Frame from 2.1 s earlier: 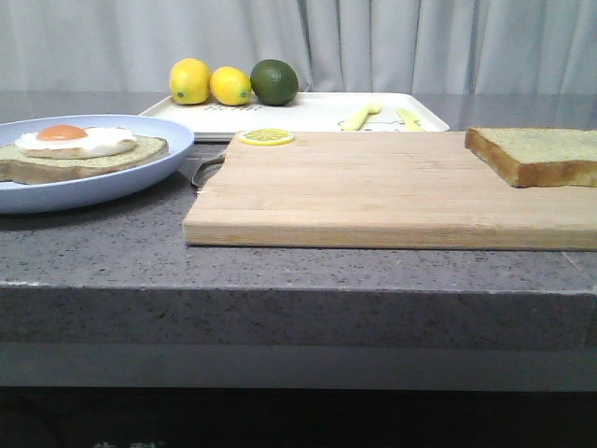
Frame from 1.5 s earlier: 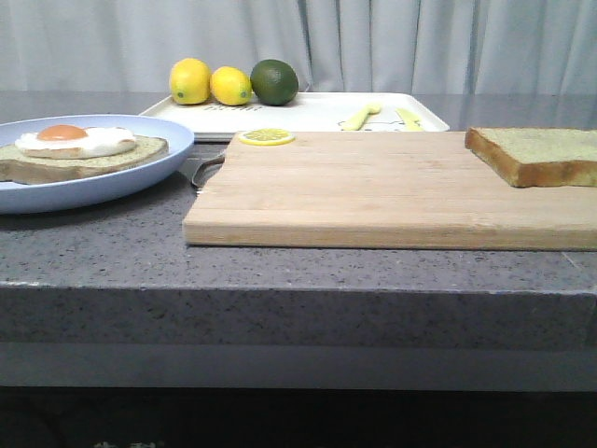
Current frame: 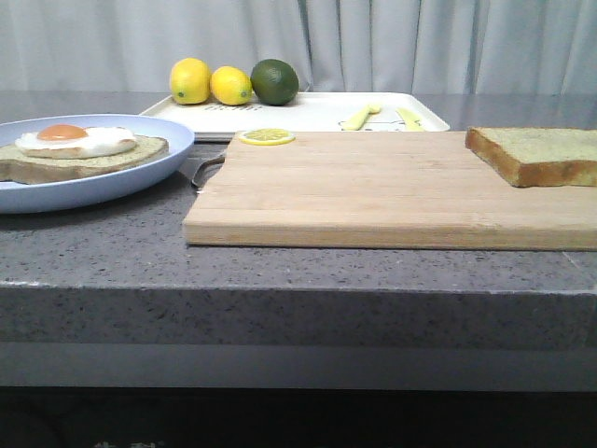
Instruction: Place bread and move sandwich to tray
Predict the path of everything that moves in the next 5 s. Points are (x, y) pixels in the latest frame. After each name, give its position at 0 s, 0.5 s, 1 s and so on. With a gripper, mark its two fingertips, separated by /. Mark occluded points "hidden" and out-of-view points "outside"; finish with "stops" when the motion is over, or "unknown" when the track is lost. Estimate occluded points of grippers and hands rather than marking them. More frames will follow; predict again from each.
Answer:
plain bread slice: (545, 155) (545, 155) (545, 155) (545, 155) (545, 155) (545, 155) (539, 155) (541, 136) (480, 67) (313, 7) (121, 24)

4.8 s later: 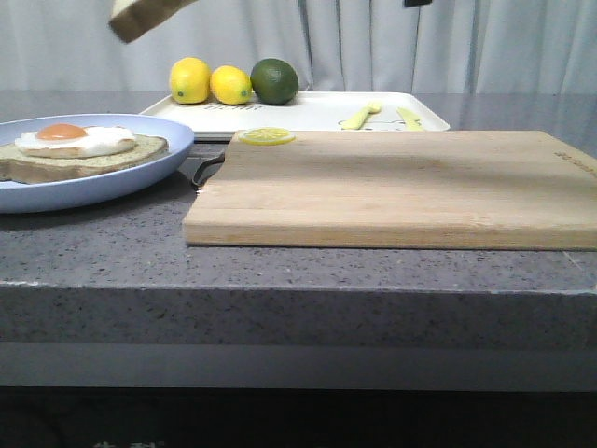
plain bread slice: (157, 6) (67, 52) (63, 82) (62, 96) (71, 108) (76, 118) stops
right gripper: outside (114, 0)/(129, 13) (103, 35)/(117, 55) (82, 53)/(107, 87) (83, 35)/(136, 70) outside outside outside outside outside outside

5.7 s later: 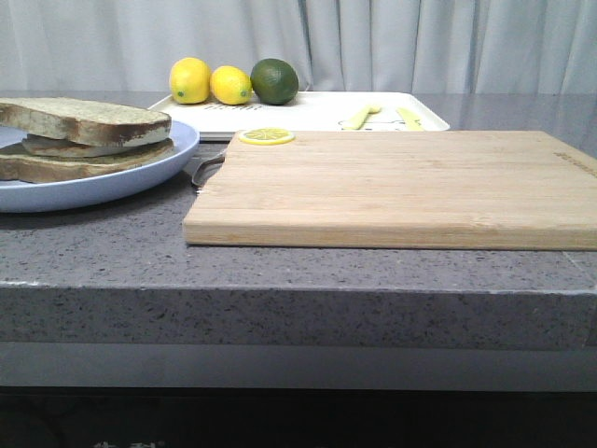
plain bread slice: (81, 120) hidden hidden (237, 14) (240, 61) (242, 79) stops
light blue plate: (76, 161) (119, 100) (162, 38) (228, 44) (235, 93) (234, 108) stops
egg-topped bread slice: (84, 160) (128, 96) (172, 33) (235, 43) (241, 92) (241, 106) stops
fried egg: (82, 142) (130, 83) (177, 24) (238, 31) (246, 80) (247, 95) stops
left gripper: outside outside (97, 9)/(88, 18) (151, 53)/(142, 61) (169, 79)/(150, 97) outside outside outside outside outside outside

